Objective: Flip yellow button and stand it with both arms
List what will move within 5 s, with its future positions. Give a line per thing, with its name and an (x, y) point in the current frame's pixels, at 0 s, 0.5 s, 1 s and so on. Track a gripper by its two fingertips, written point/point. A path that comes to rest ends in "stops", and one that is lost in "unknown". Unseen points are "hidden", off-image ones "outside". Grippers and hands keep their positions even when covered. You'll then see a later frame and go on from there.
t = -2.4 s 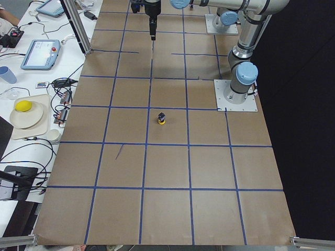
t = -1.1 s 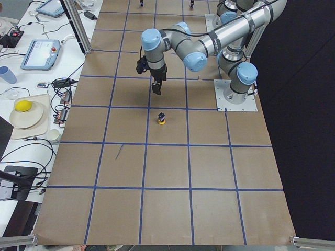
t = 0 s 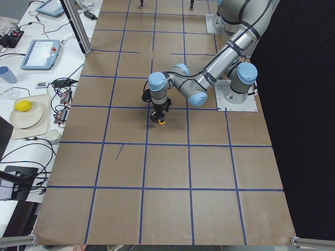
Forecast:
yellow push button with black body: (162, 119) (160, 111) (157, 103) (155, 96) (157, 57) (159, 17) hidden hidden hidden hidden hidden
left gripper: (157, 120)/(163, 118) (155, 112)/(161, 110) (154, 103)/(159, 102) (152, 95)/(157, 94) (154, 59)/(157, 57) (155, 22)/(158, 18) outside outside outside outside outside

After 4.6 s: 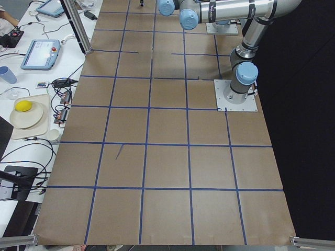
left gripper: outside outside outside outside outside outside outside (153, 21)/(154, 20) (151, 33)/(152, 31) (148, 47)/(149, 45) (151, 46)/(152, 44)

